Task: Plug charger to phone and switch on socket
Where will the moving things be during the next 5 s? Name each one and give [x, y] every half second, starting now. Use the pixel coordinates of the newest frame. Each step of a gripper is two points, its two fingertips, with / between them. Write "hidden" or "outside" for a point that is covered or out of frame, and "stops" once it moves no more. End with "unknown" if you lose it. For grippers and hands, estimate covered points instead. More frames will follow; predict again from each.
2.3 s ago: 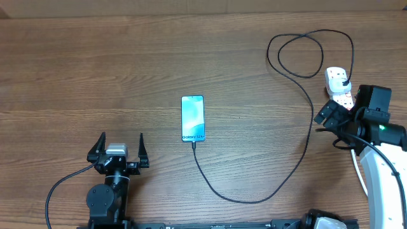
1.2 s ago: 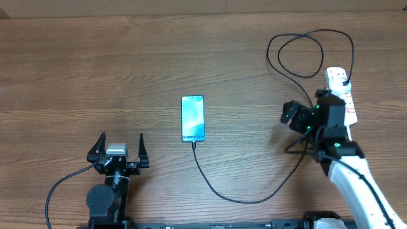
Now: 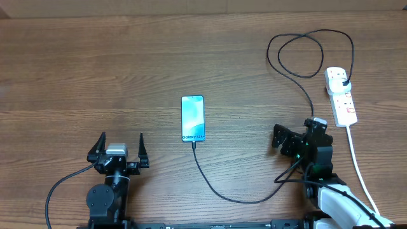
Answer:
robot's right gripper: [277, 127]/[302, 135] [277, 131]/[302, 139] [277, 137]/[302, 145] [277, 142]/[302, 149] [281, 136]/[307, 141] [287, 129]/[314, 132] [291, 127]/[318, 128] stops

